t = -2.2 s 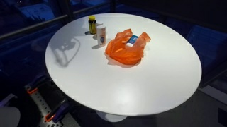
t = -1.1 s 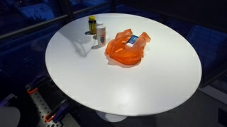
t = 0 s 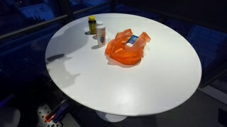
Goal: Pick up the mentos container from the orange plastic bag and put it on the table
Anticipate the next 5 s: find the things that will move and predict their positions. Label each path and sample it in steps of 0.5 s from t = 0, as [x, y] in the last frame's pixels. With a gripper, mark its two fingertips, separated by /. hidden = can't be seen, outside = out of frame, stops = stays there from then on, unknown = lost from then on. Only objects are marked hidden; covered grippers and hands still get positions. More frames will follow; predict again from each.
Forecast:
gripper: outside outside outside outside [146, 12]/[130, 10] [147, 29]/[132, 24] [145, 40]/[131, 34] [142, 40]/[129, 36] [139, 36]/[126, 33] [138, 38]/[126, 35] [135, 43]/[124, 40]

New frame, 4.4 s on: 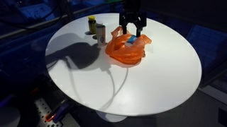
blue and white mentos container: [131, 42] [131, 42] [131, 42] [131, 42] [131, 42] [132, 42] [132, 42] [132, 42] [132, 42] [135, 41] [137, 33]
gripper: [138, 37]/[125, 34] [136, 42]/[124, 39] [132, 44]/[121, 41] [131, 44]/[120, 41] [136, 44]/[124, 41] [138, 44]/[126, 39] [139, 43]/[127, 38] [140, 43]/[128, 39] [137, 45]/[128, 42] [138, 43]/[130, 39] [141, 34]/[132, 31]

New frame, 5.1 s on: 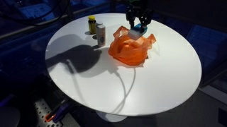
blue and white mentos container: [137, 32] [138, 19] [133, 11] [129, 12] [119, 13] [109, 10] [99, 10] [88, 13] [82, 16] [81, 23] [83, 32]
gripper: [142, 33]/[133, 30] [144, 18]/[134, 16] [136, 10]/[127, 8] [134, 13]/[126, 11] [122, 14]/[114, 12] [114, 10]/[105, 9] [104, 10]/[94, 8] [93, 13]/[83, 12] [86, 15]/[76, 14] [86, 22]/[75, 21] [88, 31]/[78, 29]

